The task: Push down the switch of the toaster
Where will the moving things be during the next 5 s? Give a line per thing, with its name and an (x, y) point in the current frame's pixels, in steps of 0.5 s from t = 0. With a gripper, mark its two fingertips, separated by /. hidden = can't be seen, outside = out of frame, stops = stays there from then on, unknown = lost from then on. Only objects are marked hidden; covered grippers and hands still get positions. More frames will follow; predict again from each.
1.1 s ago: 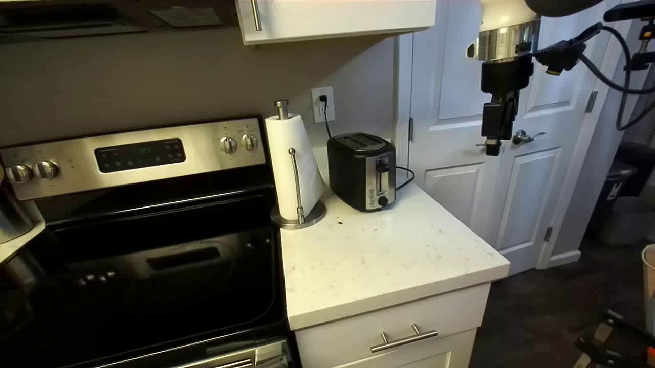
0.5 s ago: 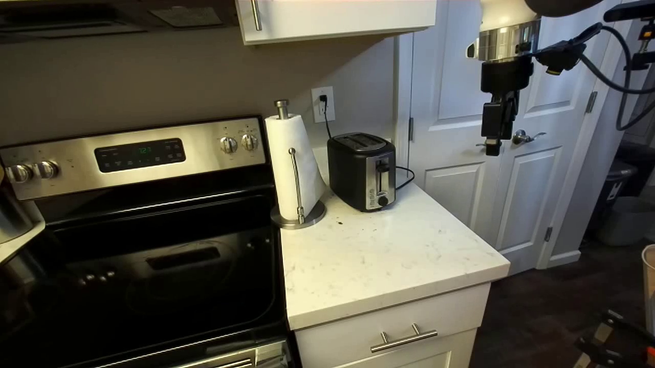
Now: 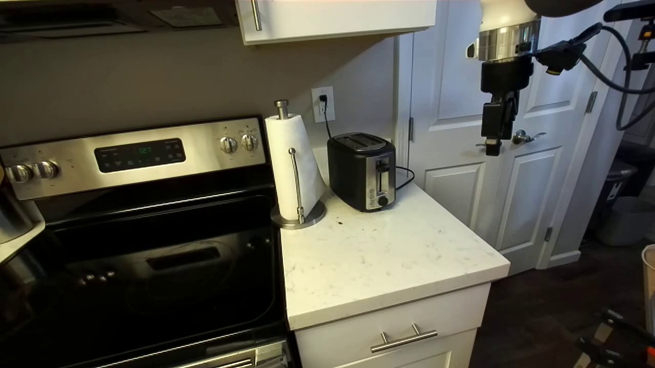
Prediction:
gripper: (506, 139)/(493, 154) (489, 123)/(477, 138) (446, 106)/(437, 117) (411, 120)/(409, 123) (405, 121)/(404, 122) (406, 122)/(405, 122) (406, 122)/(405, 122) (406, 122)/(406, 122) (402, 123)/(402, 124) (391, 153)/(391, 153) (393, 164)/(392, 164)

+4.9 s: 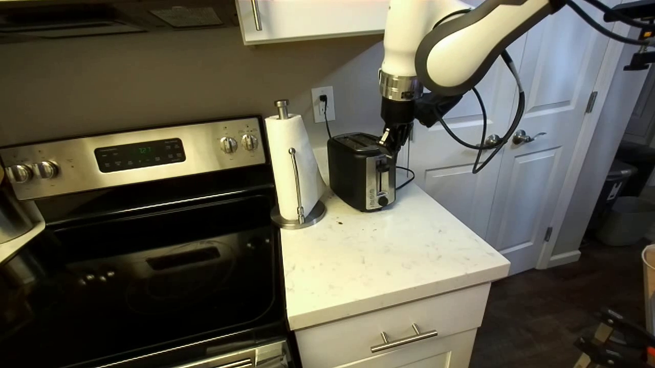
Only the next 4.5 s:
black toaster lever: (384, 167) (384, 167) (384, 169) (384, 173) (383, 178) (383, 183) (382, 191) (382, 193) (383, 191) hidden
gripper: (392, 163)/(392, 163) (392, 166)/(392, 166) (387, 171)/(387, 171) (385, 172)/(385, 172) (383, 176)/(383, 177) (381, 184)/(381, 185) (382, 193)/(382, 193) (382, 195)/(382, 195) (386, 202)/(385, 202) (386, 206)/(386, 206)

